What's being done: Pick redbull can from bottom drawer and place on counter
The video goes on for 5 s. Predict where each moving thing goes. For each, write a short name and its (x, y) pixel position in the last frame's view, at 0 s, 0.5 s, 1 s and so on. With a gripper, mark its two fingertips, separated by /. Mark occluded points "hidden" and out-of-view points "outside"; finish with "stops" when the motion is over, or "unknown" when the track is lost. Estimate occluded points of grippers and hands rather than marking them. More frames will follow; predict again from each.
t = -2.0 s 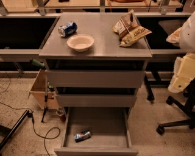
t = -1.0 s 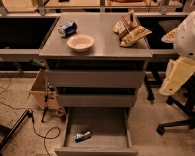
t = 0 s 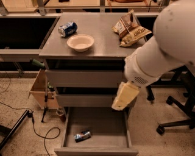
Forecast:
robot gripper: (116, 108)/(125, 61) (92, 115)/(102, 77) (70, 122)/(79, 91) (56, 124)/(63, 97) (50, 124)/(57, 100) (50, 124)/(55, 101) (52, 126)/(57, 104) (59, 131)/(63, 111) (65, 135)/(69, 117) (70, 136)/(73, 120) (72, 138)/(75, 123)

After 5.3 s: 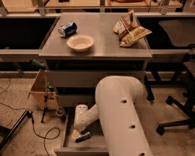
robot gripper: (73, 140)/(76, 126) (73, 141)/(76, 127) (74, 142)/(76, 128) (79, 142)/(80, 128) (83, 143)/(84, 129) (83, 143)/(83, 129) (83, 144)/(83, 130) (83, 145)/(82, 132) (84, 146)/(82, 133) (84, 141)/(83, 133) (87, 139)/(87, 132)

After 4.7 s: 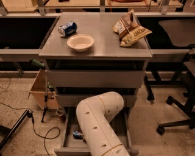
blue and silver Red Bull can: (81, 136) (85, 133) (89, 131) (97, 132) (105, 136) (108, 137) (111, 137) (118, 140) (126, 142) (128, 131) (131, 120)
robot gripper: (84, 140)/(84, 133) (89, 138)/(88, 131) (93, 137)/(93, 129) (102, 138)/(102, 129) (110, 143)/(112, 133) (112, 144)/(113, 134) (114, 144)/(115, 133) (123, 148)/(124, 136) (131, 151)/(133, 140) (134, 141)/(136, 128) (137, 130)/(139, 117)

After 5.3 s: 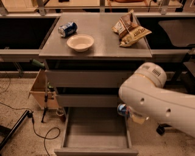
blue and silver Red Bull can: (133, 112) (136, 88) (136, 75) (134, 68) (131, 61) (130, 43) (121, 28) (114, 22) (110, 19) (101, 17) (97, 15)
robot gripper: (139, 122)/(140, 110) (141, 96)/(142, 84) (140, 84)/(142, 72) (139, 77)/(140, 66) (136, 70)/(139, 58) (133, 53)/(137, 42) (124, 40)/(128, 30) (117, 35)/(122, 25) (114, 32)/(118, 23) (102, 30)/(107, 21) (96, 27)/(103, 19)

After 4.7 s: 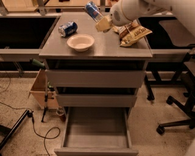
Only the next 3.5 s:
blue and silver Red Bull can: (97, 17) (96, 14) (95, 11) (94, 10) (95, 12) (96, 15) (96, 18) (96, 19)
robot gripper: (97, 29)/(104, 21) (95, 25)/(102, 18) (93, 22)/(100, 16) (92, 20)/(100, 15) (92, 21)/(100, 16) (93, 24)/(101, 19) (93, 27)/(101, 22) (94, 28)/(102, 23)

